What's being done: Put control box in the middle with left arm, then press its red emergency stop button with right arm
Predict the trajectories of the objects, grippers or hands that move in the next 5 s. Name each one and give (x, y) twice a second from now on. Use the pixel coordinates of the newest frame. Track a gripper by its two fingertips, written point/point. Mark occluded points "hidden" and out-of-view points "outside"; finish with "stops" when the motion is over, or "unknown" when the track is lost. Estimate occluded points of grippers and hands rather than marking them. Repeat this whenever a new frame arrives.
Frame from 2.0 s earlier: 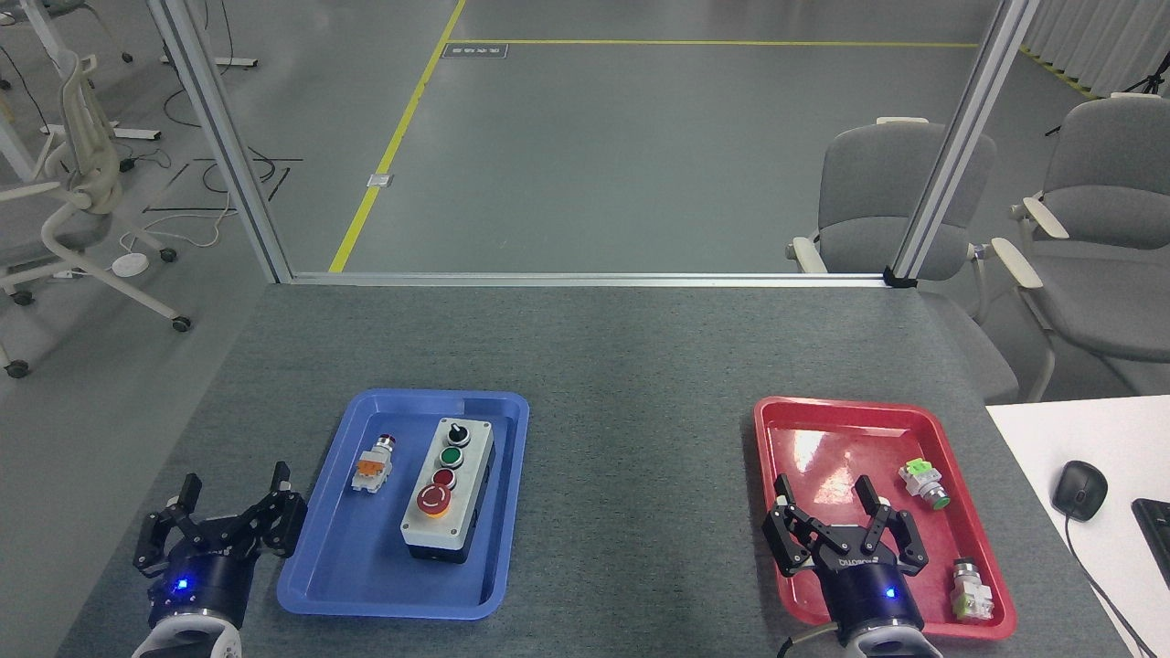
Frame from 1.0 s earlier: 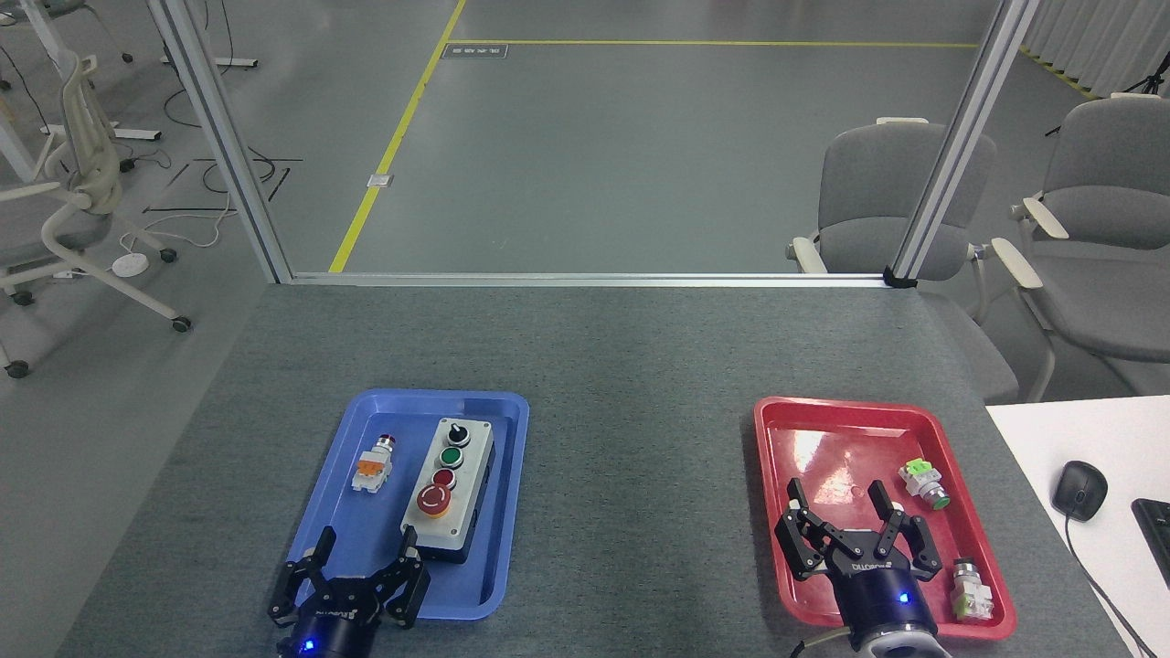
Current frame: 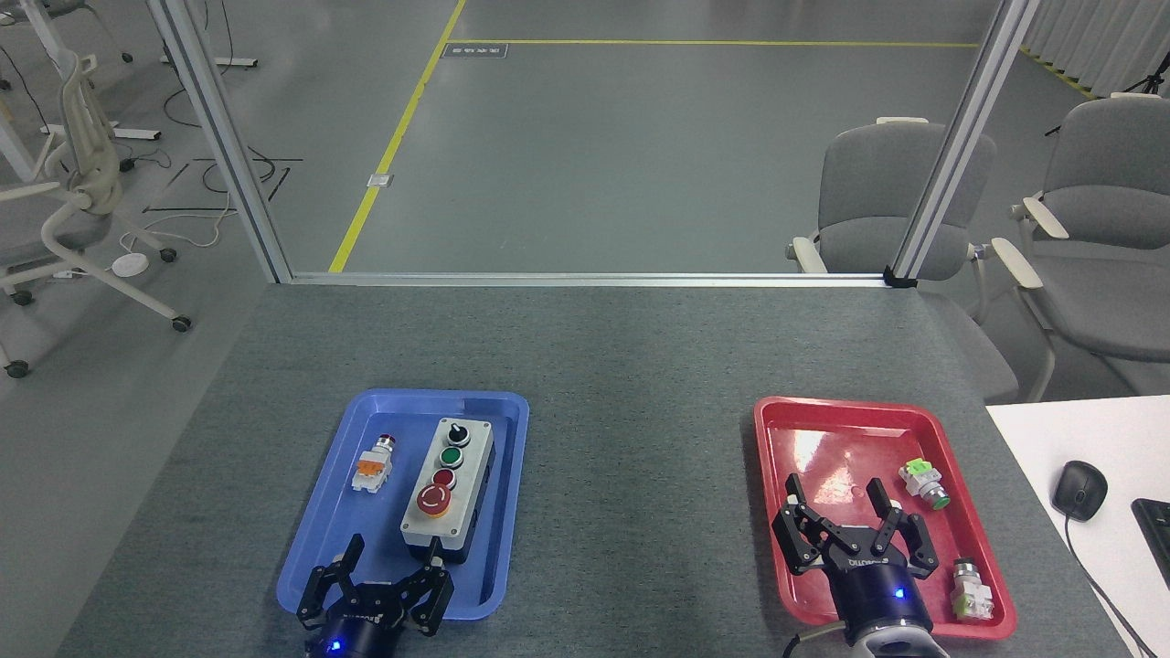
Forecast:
grey control box with buttons: (448, 488) (448, 488) (448, 488) (449, 487) (452, 485) (453, 484) (454, 473) (466, 435) (562, 454) (636, 507) (664, 532)
robot's left gripper: (358, 537)/(429, 537) (394, 546)/(466, 551) (398, 534)/(467, 536) (404, 521)/(473, 523) (414, 504)/(481, 505) (421, 504)/(478, 505) (446, 498)/(446, 498) (452, 451)/(452, 451) (559, 476)/(559, 476) (630, 531)/(630, 531) (656, 552)/(656, 552)
robot's right gripper: (866, 481)/(792, 479) (877, 480)/(802, 476) (884, 471)/(808, 464) (895, 472)/(819, 462) (895, 469)/(817, 458) (899, 479)/(821, 468) (891, 498)/(814, 488) (887, 510)/(810, 500) (890, 513)/(814, 502) stops

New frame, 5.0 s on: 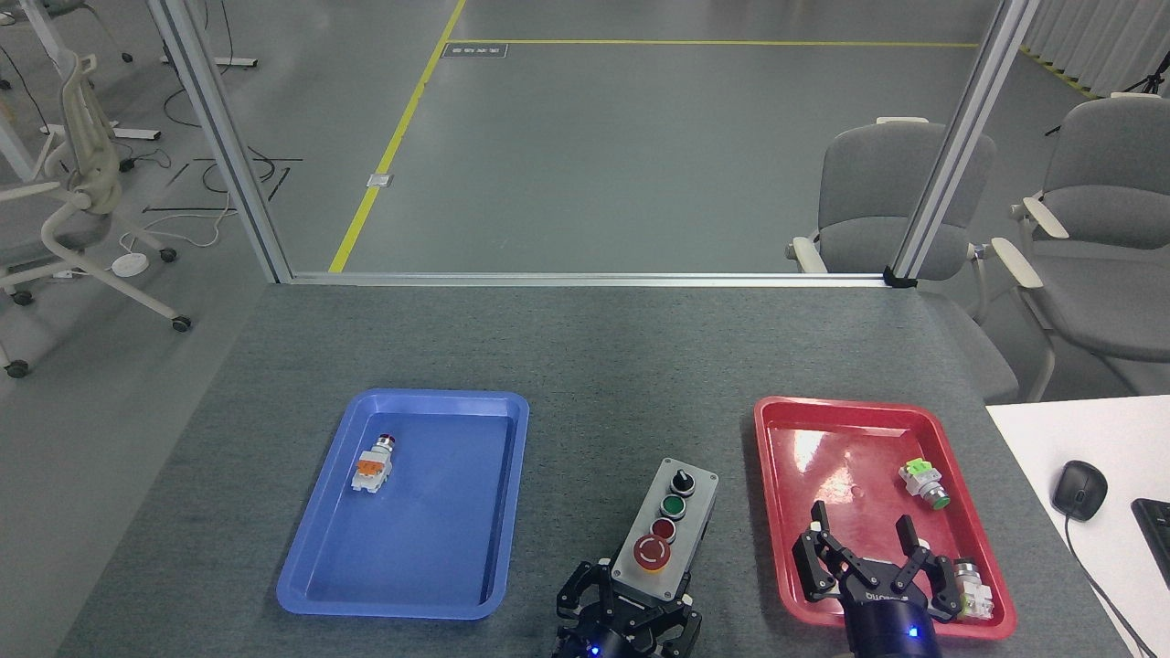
grey control box with buttons: (664, 532) (665, 534) (665, 536) (662, 542) (648, 543) stops
robot's left gripper: (655, 552)/(655, 552) (636, 548)/(674, 563) (622, 548)/(684, 573) (619, 548)/(687, 575) (566, 553)/(633, 583) (467, 542)/(535, 568) (288, 477)/(360, 475) (238, 441)/(311, 430) (229, 435)/(303, 424) (198, 435)/(274, 419) (199, 438)/(276, 422)
robot's right gripper: (896, 518)/(818, 507) (897, 520)/(820, 508) (898, 520)/(821, 508) (900, 520)/(822, 508) (901, 523)/(824, 510) (902, 523)/(824, 511) (901, 526)/(823, 515) (832, 516)/(777, 513) (694, 513)/(694, 513) (614, 516)/(614, 516) (600, 538)/(600, 538)

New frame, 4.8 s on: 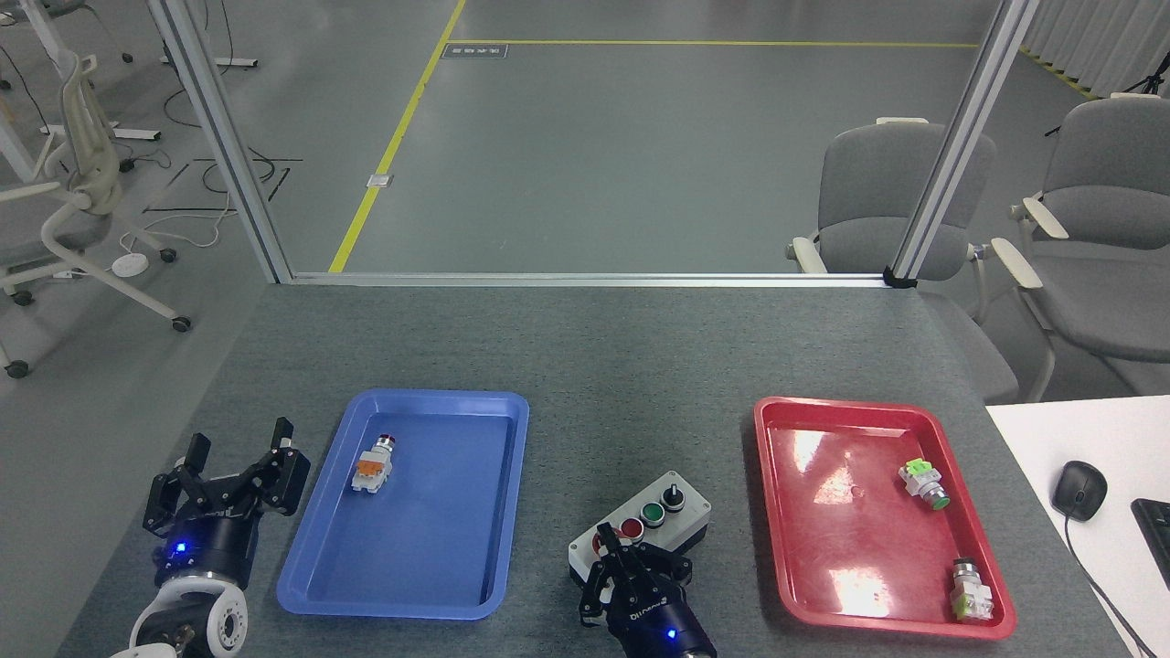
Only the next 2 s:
robot's left gripper: (200, 437)/(276, 421) (221, 451)/(294, 435) (263, 477)/(332, 459) stops
robot's right gripper: (601, 534)/(601, 534) (636, 502)/(588, 519) (807, 502)/(730, 508) (860, 514)/(781, 515) (867, 497)/(788, 496)

